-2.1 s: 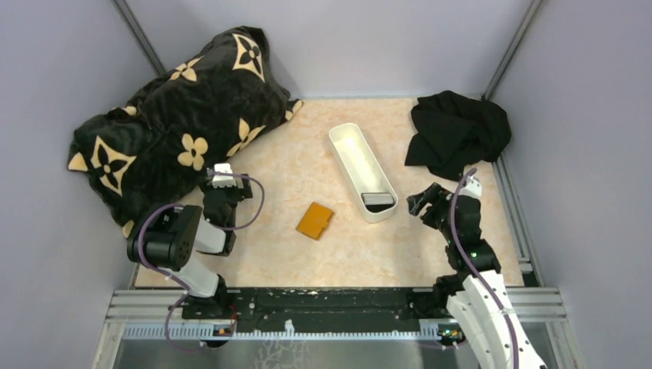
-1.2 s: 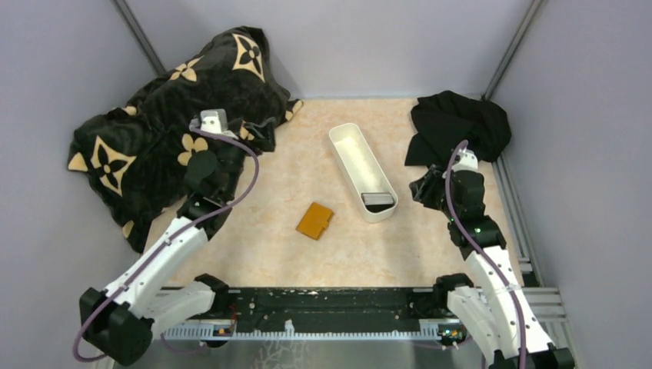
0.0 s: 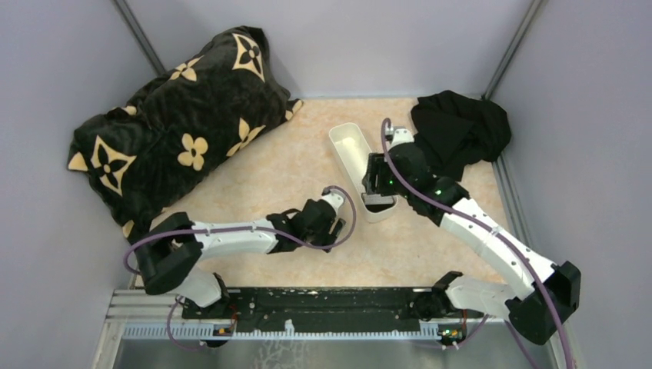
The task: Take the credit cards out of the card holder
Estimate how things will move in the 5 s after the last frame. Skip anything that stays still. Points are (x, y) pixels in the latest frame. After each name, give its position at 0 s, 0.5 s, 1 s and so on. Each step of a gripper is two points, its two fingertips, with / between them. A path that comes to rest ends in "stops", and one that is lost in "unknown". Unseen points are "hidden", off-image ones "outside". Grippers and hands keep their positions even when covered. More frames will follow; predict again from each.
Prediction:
white oblong tray: (363, 171) (363, 171) (363, 171) (363, 171) (363, 171) (363, 171) (360, 172) (347, 176) (333, 178) (318, 179) (302, 178)
grey and black card stack: (378, 202) (378, 202) (378, 202) (378, 202) (378, 202) (378, 202) (376, 202) (371, 200) (364, 194) (352, 187) (341, 183)
robot's left gripper: (314, 224)/(333, 237) (316, 222)/(316, 222) (317, 213)/(317, 213) (311, 193)/(340, 204) (314, 141)/(339, 144) (337, 137)/(359, 142) (333, 141)/(354, 146) (319, 151)/(341, 156) (309, 164)/(331, 168) (301, 175)/(324, 178) (307, 179)/(329, 182)
robot's right gripper: (365, 180)/(380, 179) (379, 179)/(395, 178) (381, 181)/(397, 180) (385, 176)/(404, 175) (386, 192)/(386, 192) (376, 226)/(376, 226) (381, 233)/(381, 233) (377, 221)/(377, 221) (377, 207)/(377, 207) (367, 190)/(367, 190) (356, 177)/(356, 177)

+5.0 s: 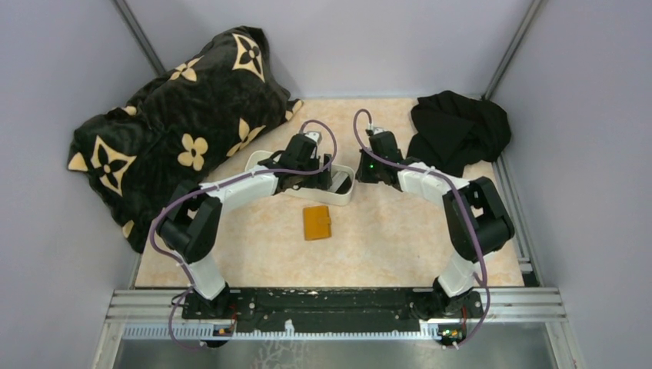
robot's left gripper: (308, 179)/(330, 182) (315, 181)/(337, 182) (322, 172)/(343, 176) (313, 171)/(335, 174) (327, 181)/(343, 183) (334, 184)/(349, 185) (336, 184)/(350, 184) (335, 178)/(351, 178) (325, 164)/(342, 167) (314, 218)/(315, 219) (286, 213)/(305, 216)
robot's right gripper: (356, 177)/(356, 177) (354, 176)/(354, 176) (357, 170)/(357, 170) (355, 205)/(355, 205) (351, 204)/(351, 204) (349, 200)/(349, 200) (352, 189)/(352, 189) (352, 181)/(352, 181) (364, 174)/(369, 173) (337, 222)/(349, 219) (320, 226)/(336, 222)

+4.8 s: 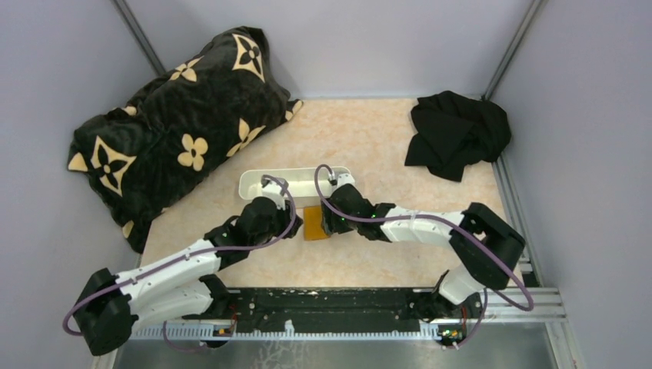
orange card holder: (317, 222) (317, 225) (323, 226) (324, 228) (324, 230) (326, 232) (334, 234) (342, 236) (350, 237) stops
robot's left gripper: (293, 218)/(302, 220) (284, 213)/(304, 216) (285, 214)/(307, 217) (287, 209)/(311, 213) (284, 210)/(309, 214) (286, 209)/(311, 213) (291, 207)/(316, 212) (289, 208)/(313, 213) (282, 209)/(307, 213) (306, 215)/(322, 224) (335, 226)/(347, 245)
robot's right gripper: (322, 225)/(336, 221) (321, 224)/(321, 224) (340, 213)/(340, 213) (330, 225)/(348, 222) (318, 223)/(322, 222) (331, 221)/(331, 221) (386, 217)/(386, 217) (369, 220)/(369, 220) (326, 234)/(344, 226) (341, 226)/(354, 223) (358, 233)/(358, 233)

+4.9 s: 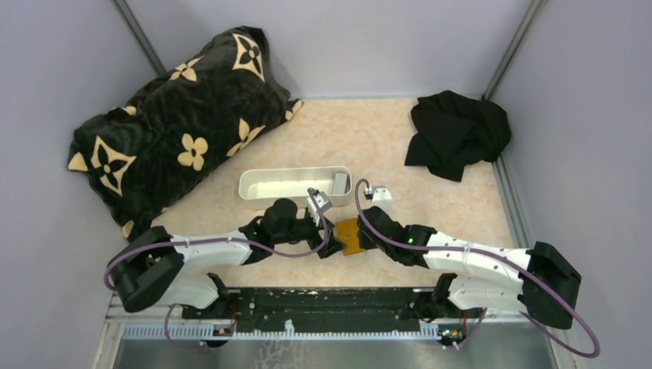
robot's left gripper: (334, 226)/(346, 245) (340, 222)/(350, 243) (347, 234)/(353, 249) (355, 243)/(355, 243) (347, 242)/(347, 242) (345, 241)/(345, 241) (335, 240)/(335, 240) (334, 239)/(334, 239) (339, 231)/(340, 232) (339, 235)/(339, 235) (322, 225)/(346, 233)
robot's right gripper: (358, 233)/(358, 233) (353, 241)/(353, 241) (356, 240)/(356, 240) (359, 241)/(359, 241) (362, 241)/(362, 241) (352, 243)/(352, 243) (342, 244)/(342, 244) (340, 249)/(340, 249) (350, 253)/(358, 253) (358, 249)/(363, 249) (358, 249)/(358, 249)

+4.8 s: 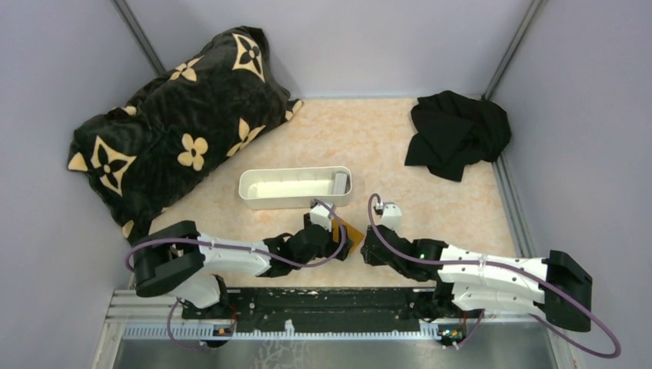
robot's left gripper: (328, 232)/(352, 240) (316, 210)/(335, 215) (322, 217)/(341, 224) (325, 225)/(344, 233) (320, 240)/(338, 249) (313, 244)/(332, 252) (302, 227)/(319, 231) (306, 232)/(322, 235) (305, 234)/(321, 238) (305, 234)/(321, 238) (321, 228)/(335, 232)
robot's right gripper: (362, 249)/(364, 249) (344, 253)/(344, 253) (343, 262)/(343, 262) (369, 248)/(369, 248) (363, 232)/(363, 232) (354, 215)/(354, 215) (331, 238)/(341, 236) (336, 243)/(347, 241) (340, 245)/(347, 244) (342, 244)/(342, 244) (353, 246)/(353, 246)

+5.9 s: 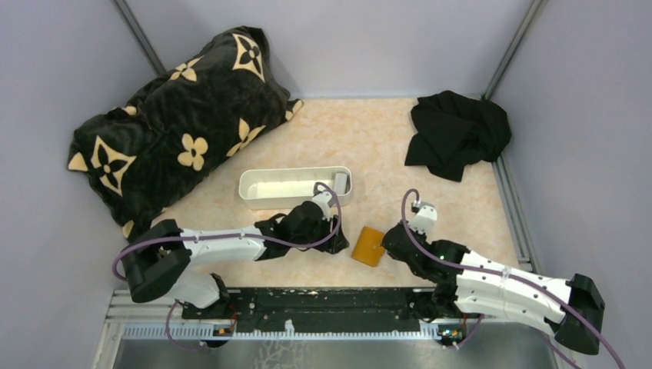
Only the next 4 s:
orange card holder: (369, 246) (357, 243) (352, 242) (348, 241) stops
robot's left gripper: (335, 239)/(348, 244) (330, 233)/(350, 240) (322, 232)/(325, 233) (294, 222)/(317, 225) (292, 225)/(316, 227) (294, 226)/(318, 229) (298, 231)/(321, 235) (303, 230)/(326, 235) (315, 235)/(336, 245)
robot's right gripper: (390, 241)/(393, 242) (370, 244)/(370, 244) (334, 223)/(348, 223) (331, 237)/(343, 236) (339, 234)/(355, 233) (353, 243)/(367, 243) (361, 245)/(363, 245) (366, 241)/(368, 241) (362, 238)/(371, 241)

